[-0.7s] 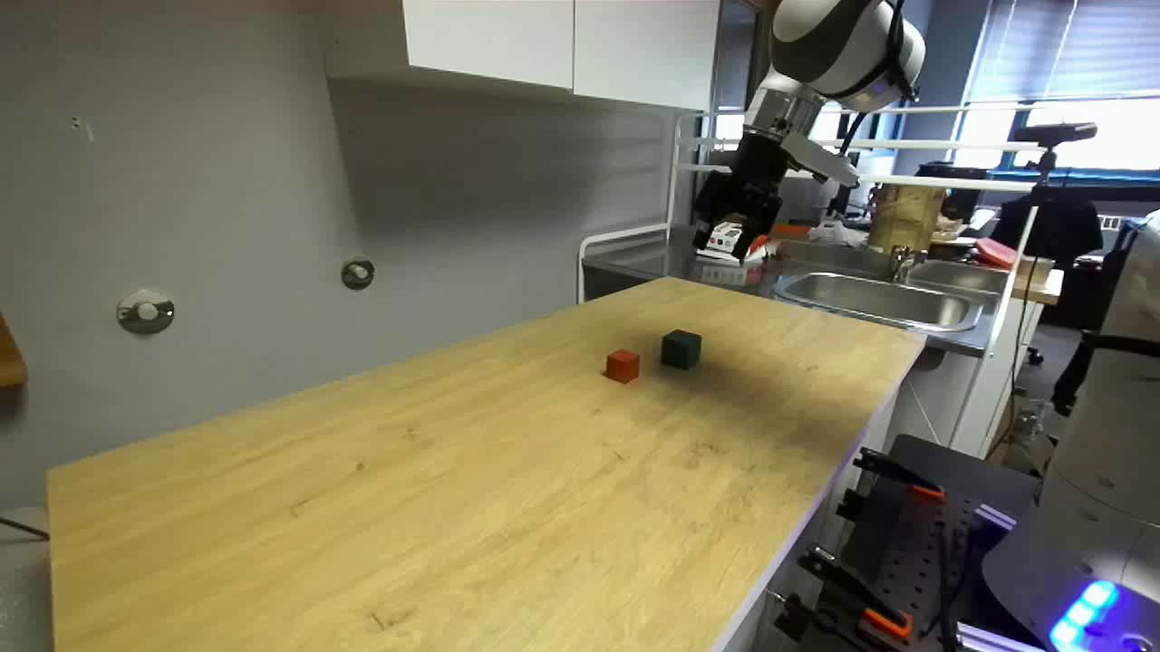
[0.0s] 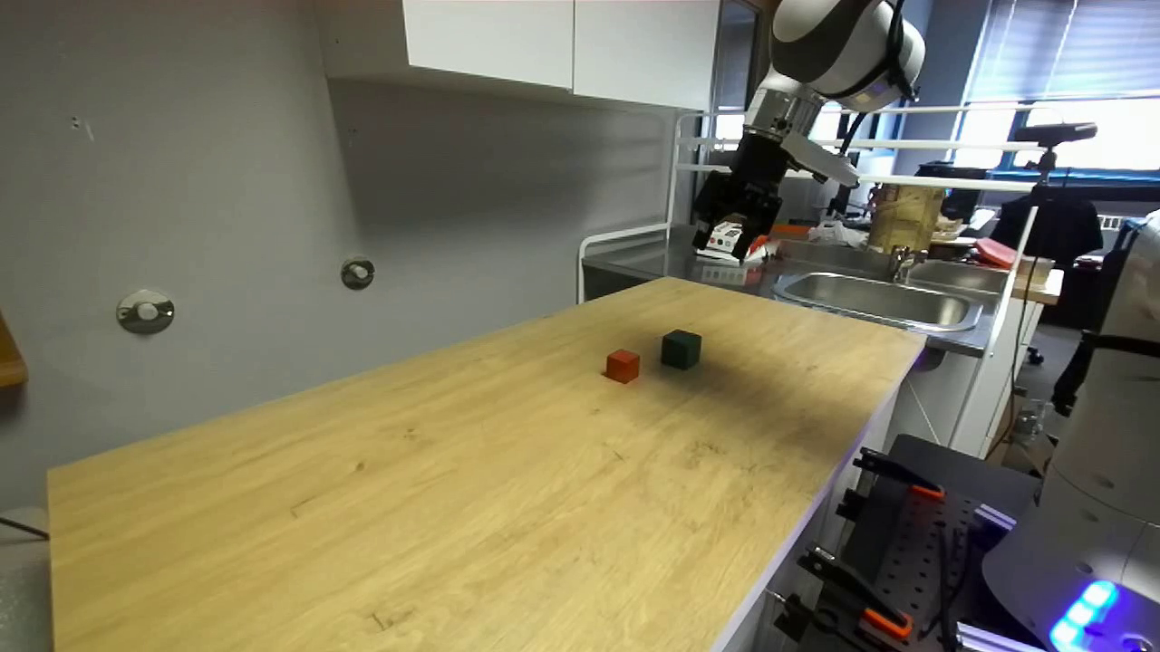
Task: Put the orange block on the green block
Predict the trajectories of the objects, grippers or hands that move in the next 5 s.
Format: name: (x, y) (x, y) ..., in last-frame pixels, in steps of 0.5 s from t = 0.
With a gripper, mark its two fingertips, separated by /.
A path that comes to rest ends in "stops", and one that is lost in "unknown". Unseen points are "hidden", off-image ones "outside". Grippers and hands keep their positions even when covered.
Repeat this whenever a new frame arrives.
orange block: (622, 366) (622, 366) (622, 366) (622, 366) (622, 366) (625, 365) (630, 361) (630, 350) (637, 327) (655, 320) (674, 322)
gripper: (736, 256)/(700, 248) (725, 264)/(688, 257) (671, 278)/(633, 279) (639, 308)/(603, 314) (636, 335)/(601, 345) (644, 362)/(614, 371) (639, 364)/(623, 369) (638, 353)/(622, 358) (644, 332)/(627, 333) (661, 325)/(643, 325) (687, 330)/(668, 329)

